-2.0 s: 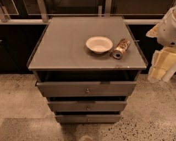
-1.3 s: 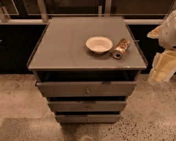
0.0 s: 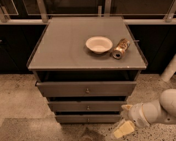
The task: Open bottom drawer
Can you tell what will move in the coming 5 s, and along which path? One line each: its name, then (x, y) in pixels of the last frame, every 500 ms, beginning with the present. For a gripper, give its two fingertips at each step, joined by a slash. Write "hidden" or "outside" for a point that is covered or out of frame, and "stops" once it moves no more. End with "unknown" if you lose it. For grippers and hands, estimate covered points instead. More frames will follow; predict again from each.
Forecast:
robot gripper with yellow fingers: (122, 107)/(113, 137) (122, 108)/(113, 139) (125, 114)/(114, 140) (121, 120)/(108, 140) (117, 125)/(104, 140) (116, 125)/(103, 140) (114, 125)/(103, 140) (111, 124)/(100, 140) (110, 122)/(98, 140) (109, 120)/(97, 140) (108, 118)/(95, 138)

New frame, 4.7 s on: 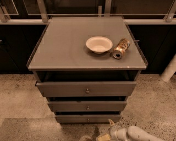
robot gripper with yellow fingers: (109, 119)/(96, 139) (107, 118)/(94, 137) (105, 116)/(93, 135) (105, 114)/(93, 133) (105, 112)/(93, 128) (104, 112)/(93, 126) (103, 112)/(92, 127) (102, 112)/(92, 129) (101, 113)/(93, 134) stops

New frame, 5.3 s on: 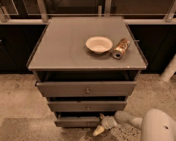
gray wooden drawer with knob: (88, 120) (88, 121) (88, 122) (88, 123) (88, 124) (88, 125) (88, 126) (88, 127) (88, 128) stops
robot gripper with yellow fingers: (100, 114)/(93, 135) (100, 115)/(94, 136) (100, 117)/(94, 138) (101, 119)/(95, 140) (101, 121)/(96, 140) (102, 122)/(97, 140) (101, 125)/(97, 140) (102, 128)/(98, 140) (103, 130)/(100, 140) (105, 133)/(101, 140) (106, 134)/(102, 140)

